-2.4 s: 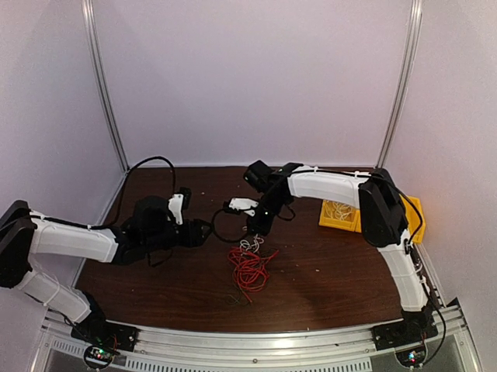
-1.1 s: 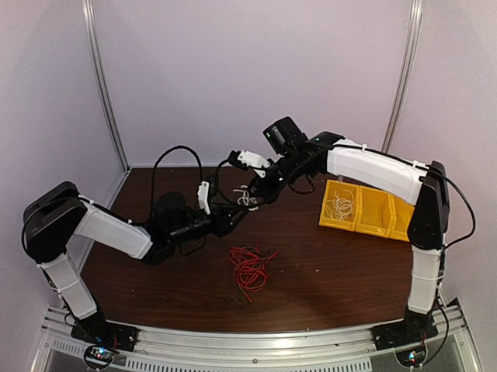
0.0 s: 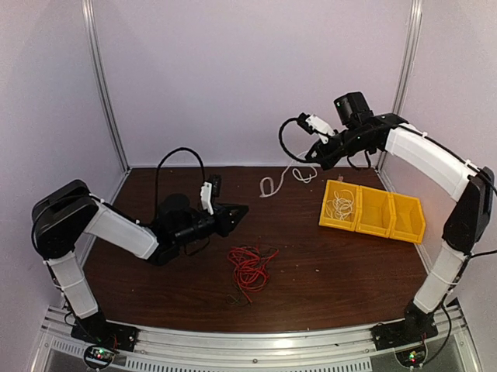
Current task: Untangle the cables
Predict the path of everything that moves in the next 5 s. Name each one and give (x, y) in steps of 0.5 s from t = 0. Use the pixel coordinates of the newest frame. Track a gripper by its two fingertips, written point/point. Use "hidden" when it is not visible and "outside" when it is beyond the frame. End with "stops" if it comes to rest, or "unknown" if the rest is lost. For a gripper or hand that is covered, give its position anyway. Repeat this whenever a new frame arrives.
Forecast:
white cable: (290, 176) (325, 182) (340, 190) (338, 203) stops
robot's left gripper: (245, 208)/(248, 209) (244, 228)/(251, 231) (242, 230)/(249, 233) (239, 228)/(247, 232) (237, 230)/(247, 235) (228, 217)/(242, 224) (206, 219)/(218, 223) (192, 252)/(205, 259) (213, 251)/(225, 258) (218, 246)/(229, 252) (222, 247)/(233, 253)
robot's right gripper: (309, 158)/(309, 158) (342, 153)/(342, 153) (349, 161)/(349, 161) (343, 196)/(343, 196) (337, 203)/(341, 201) (338, 183)/(345, 178) (283, 214)/(288, 206) (267, 235)/(270, 226) (263, 244)/(266, 236) (257, 243)/(260, 237) (260, 226)/(260, 226)

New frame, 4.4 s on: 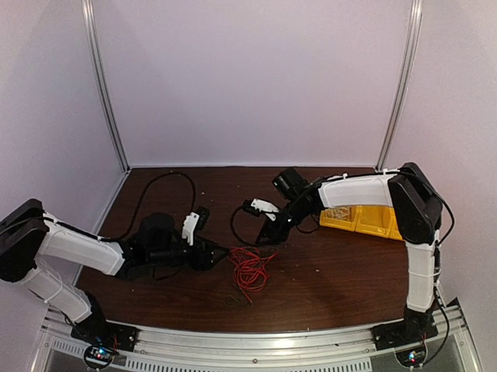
red cable: (251, 267) (251, 264) (257, 222) (256, 223) (259, 214) (273, 183) (292, 176) (291, 186) (265, 196) (277, 175) (287, 160)
red cable: (250, 268) (250, 267) (259, 231) (257, 237) (260, 243) (264, 232) (289, 229) (298, 235) (267, 249) (263, 252) (257, 258)
red cable: (249, 263) (249, 262) (257, 228) (256, 233) (258, 240) (261, 228) (288, 225) (299, 233) (266, 246) (261, 249) (254, 253)
thin dark green cable: (247, 275) (247, 275) (258, 239) (256, 243) (259, 247) (267, 243) (290, 242) (299, 245) (278, 251) (277, 256) (272, 261)
robot's left gripper: (218, 246)/(229, 252) (220, 247)/(231, 253) (237, 225)/(248, 233) (240, 194)/(253, 205) (258, 211)/(265, 218) (250, 236)/(257, 242) (239, 245)/(246, 251) (245, 214)/(257, 227) (262, 206)/(275, 220) (268, 221)/(271, 223) (251, 239)/(254, 242)
robot's right gripper: (257, 244)/(261, 237) (260, 233)/(260, 233) (255, 162)/(255, 162) (252, 155)/(252, 155) (256, 118)/(256, 118) (311, 50)/(311, 50) (331, 31)/(331, 30) (276, 60)/(276, 60) (258, 63)/(258, 63) (289, 48)/(289, 48) (352, 15)/(352, 15)

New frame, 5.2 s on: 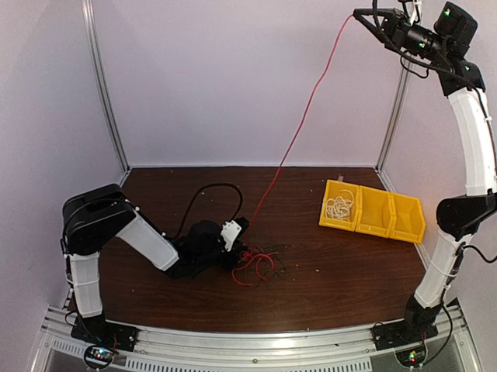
red cable: (287, 158) (291, 158) (284, 179) (262, 254) (253, 251) (248, 251) (248, 252) (248, 254) (247, 256) (248, 260) (248, 260)
red cable: (253, 263) (244, 267) (227, 267) (220, 264) stops
red cable: (249, 257) (240, 259) (221, 260) (215, 257) stops
thin dark green cable: (268, 263) (259, 264) (241, 267) (235, 267) stops
robot's left gripper: (242, 244)/(246, 248) (224, 247)/(233, 253) (208, 248)/(215, 252) (203, 234)/(206, 236) (202, 229)/(211, 233) (192, 231)/(202, 236) (191, 234)/(202, 239) (190, 236)/(201, 241) (189, 237)/(200, 242) (188, 236)/(200, 241) (187, 232)/(200, 237)
robot's right gripper: (355, 14)/(355, 14) (373, 10)/(373, 10) (361, 37)/(361, 37) (329, 213)/(332, 208) (277, 195)/(280, 187) (252, 222)/(254, 213) (254, 233)/(257, 225) (254, 238)/(256, 229) (265, 233)/(265, 233) (276, 228)/(277, 217) (262, 246)/(261, 232)

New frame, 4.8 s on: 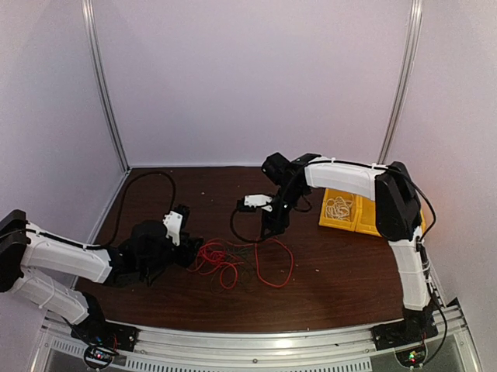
red cable: (248, 260) (248, 260) (245, 257) (247, 229) (249, 169) (283, 133) (337, 144) (373, 158) (388, 169) (394, 180) (383, 203)
red cable: (220, 264) (220, 264) (221, 266) (236, 265) (242, 264) (238, 264) (234, 263) stops
red cable: (213, 255) (213, 255) (215, 257) (237, 256) (248, 255) (244, 254) stops
thin dark green cable: (235, 267) (235, 267) (234, 265) (254, 259) (264, 257) (262, 260) stops
robot's left gripper: (189, 234)/(202, 239) (182, 230)/(195, 235) (198, 226)/(213, 234) (234, 215)/(247, 225) (249, 230)/(256, 237) (229, 238)/(238, 244) (216, 219)/(230, 226) (214, 207)/(230, 213) (210, 205)/(226, 211) (210, 204)/(227, 212) (207, 207)/(223, 215)
robot's right gripper: (263, 238)/(264, 224) (263, 246)/(261, 237) (264, 232)/(264, 232) (256, 193)/(256, 192) (259, 128)/(259, 127) (318, 76)/(318, 76) (362, 127)/(363, 127) (404, 140)/(404, 140) (415, 150)/(415, 150) (421, 159)/(421, 159) (397, 186)/(397, 185)

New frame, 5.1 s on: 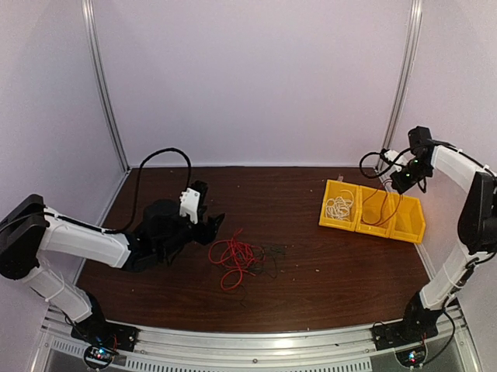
robot's left gripper: (207, 207)/(223, 215) (205, 207)/(221, 215) (205, 207)/(222, 215) (210, 200)/(227, 209) (218, 206)/(235, 213) (204, 239)/(214, 241) (199, 244)/(212, 244) (211, 245)/(220, 246) (214, 241)/(214, 241) (189, 181)/(189, 181) (180, 229)/(195, 231)
robot's right gripper: (393, 187)/(393, 187) (374, 198)/(374, 198) (370, 210)/(372, 209) (376, 195)/(385, 191) (336, 186)/(343, 178) (264, 221)/(266, 213) (248, 252)/(248, 239) (253, 281)/(253, 269) (255, 282)/(255, 272) (261, 270)/(262, 260) (247, 254)/(246, 243)

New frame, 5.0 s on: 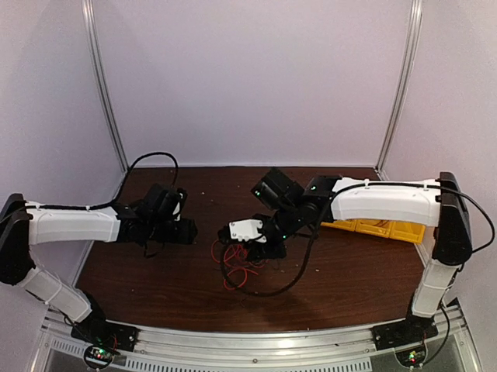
red cable: (235, 262) (235, 262) (235, 262) (241, 253) (219, 204) (215, 175) (257, 120) (285, 93) (319, 83) (332, 120) (311, 127)
red cable: (241, 253) (241, 253) (241, 253) (248, 255) (229, 246) (229, 249) (232, 247) (230, 248) (223, 247) (218, 248) (214, 247)
thin dark green cable: (256, 263) hidden hidden (254, 262) (241, 267) (241, 265) (235, 275) (232, 278) (230, 276) stops
robot's left gripper: (181, 230)/(197, 231) (185, 235)/(202, 236) (181, 233)/(199, 234) (188, 232)/(203, 234) (183, 188)/(197, 200) (228, 202)/(236, 208) (235, 230)/(240, 232) (225, 231)/(236, 235) (214, 230)/(228, 235) (200, 223)/(215, 228) (194, 209)/(211, 214)
robot's right gripper: (249, 260)/(247, 249) (255, 287)/(246, 270) (247, 288)/(238, 276) (212, 241)/(212, 241) (215, 161)/(215, 161) (213, 130)/(213, 130) (287, 36)/(287, 36) (319, 18)/(319, 17) (360, 3)/(361, 3) (344, 41)/(344, 41) (345, 70)/(345, 69)

